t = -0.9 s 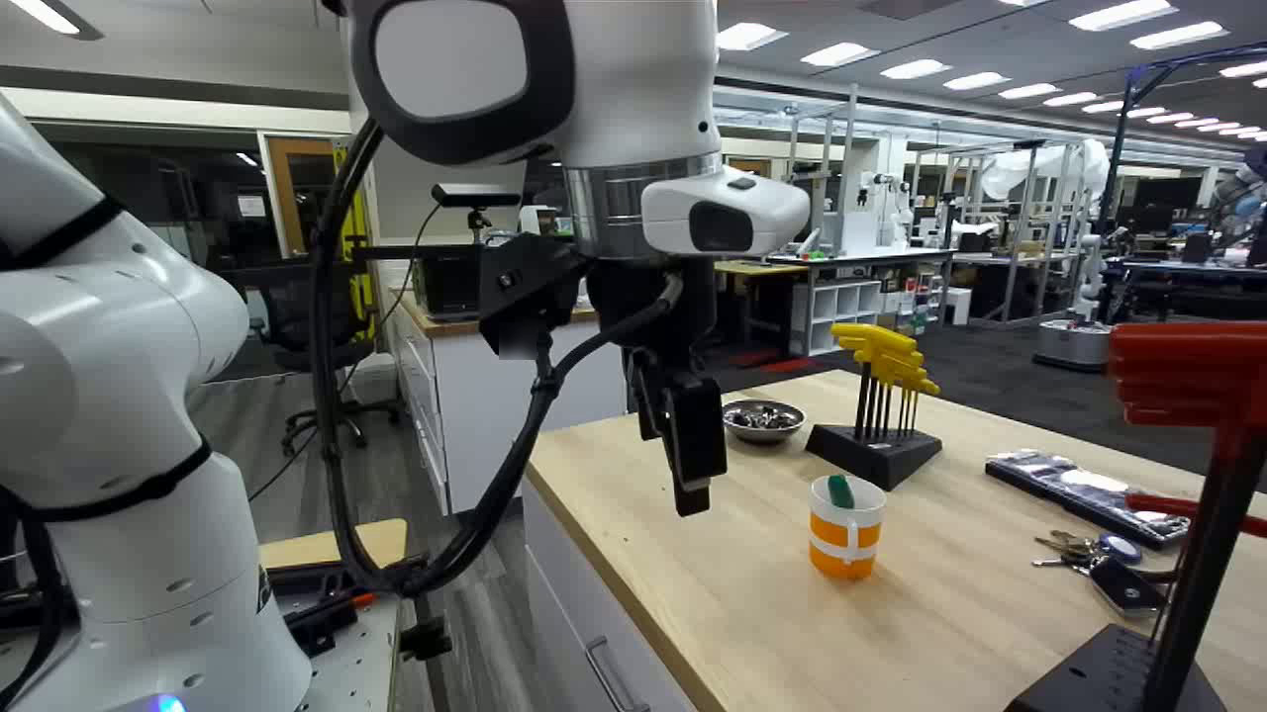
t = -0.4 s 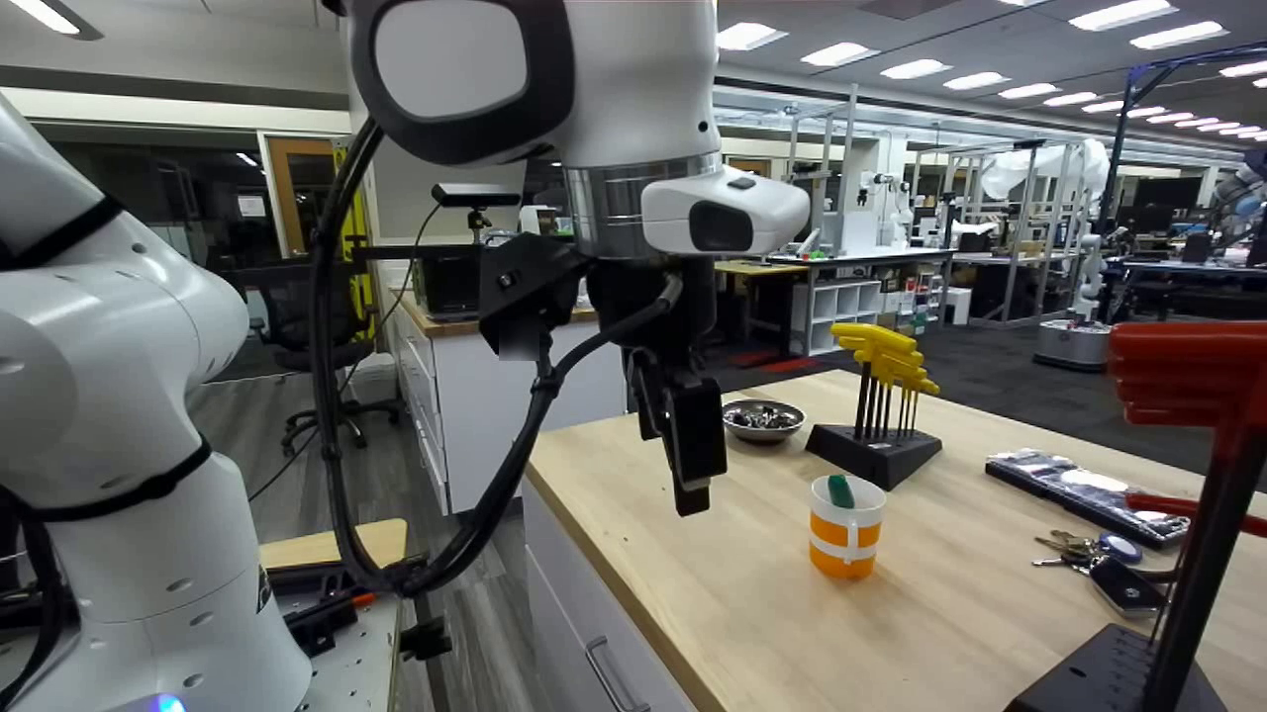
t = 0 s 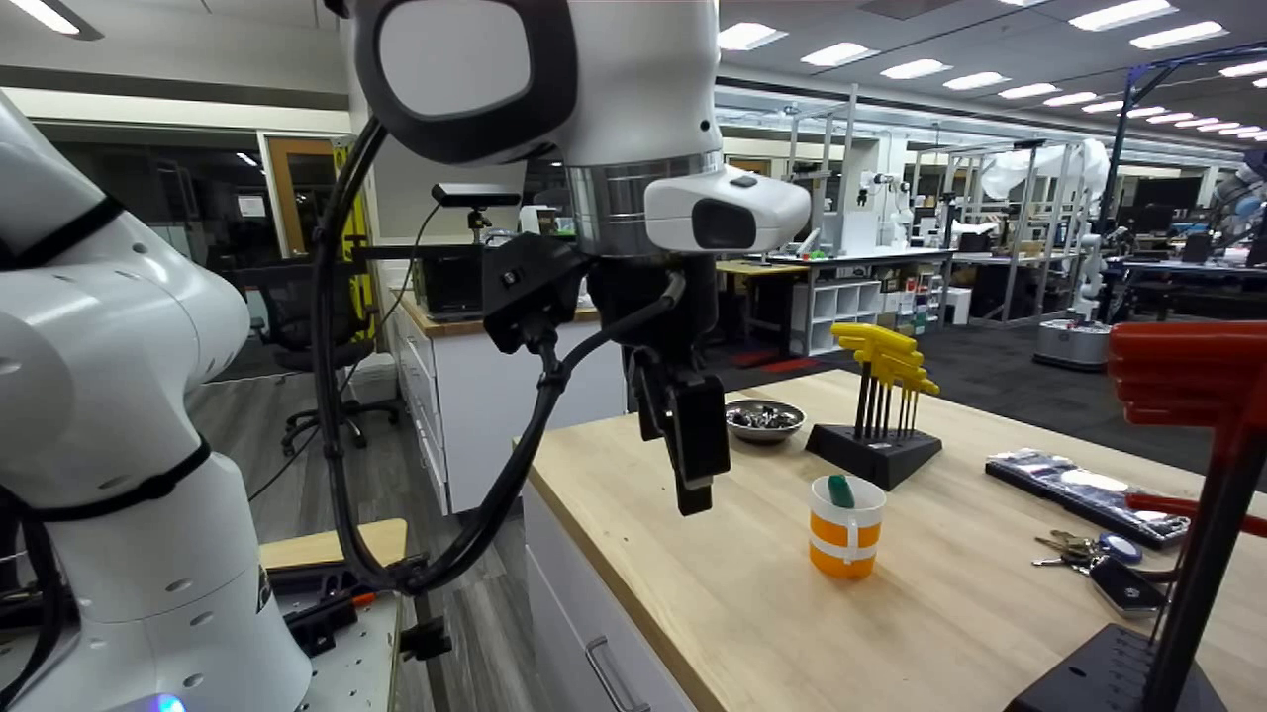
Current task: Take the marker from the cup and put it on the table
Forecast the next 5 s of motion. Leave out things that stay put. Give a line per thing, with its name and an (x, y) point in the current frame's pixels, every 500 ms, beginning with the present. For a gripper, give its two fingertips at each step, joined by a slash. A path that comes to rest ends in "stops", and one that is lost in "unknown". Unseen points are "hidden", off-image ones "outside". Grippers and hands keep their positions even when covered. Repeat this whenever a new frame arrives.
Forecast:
black two-finger gripper: (653, 437)/(695, 510) (678, 455)/(753, 519) (725, 453)/(826, 504) (751, 447)/(858, 488) (764, 449)/(871, 487) (773, 455)/(878, 490) (776, 460)/(878, 494) (777, 464)/(877, 497) (783, 476)/(866, 502) (797, 489)/(846, 505) (809, 491)/(837, 501)

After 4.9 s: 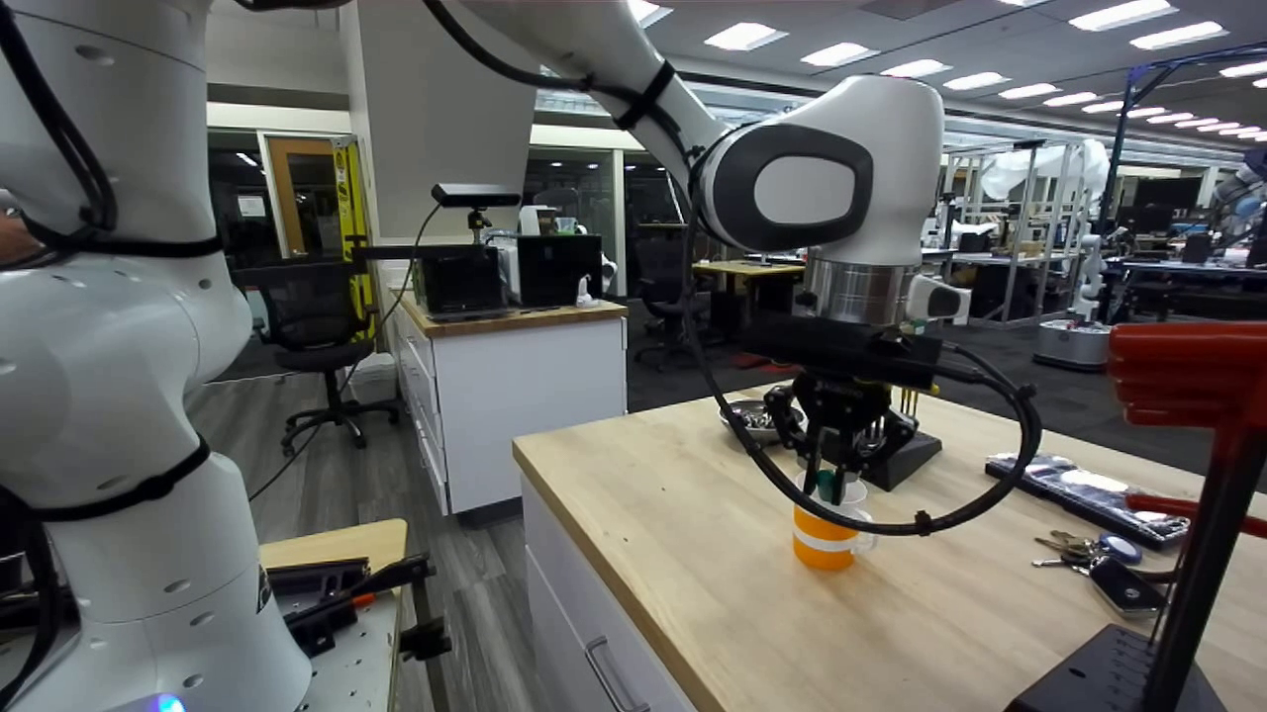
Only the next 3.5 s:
green-capped marker: (830, 514) (834, 504) (839, 477) (811, 433) (774, 411) (733, 427) (727, 464) (720, 501)
black two-finger gripper: (808, 492)/(835, 502) (816, 483)/(844, 493) (818, 457)/(847, 467) (784, 414)/(809, 421) (743, 390)/(763, 396) (699, 400)/(718, 407) (691, 420)/(716, 435) (683, 441)/(713, 463)

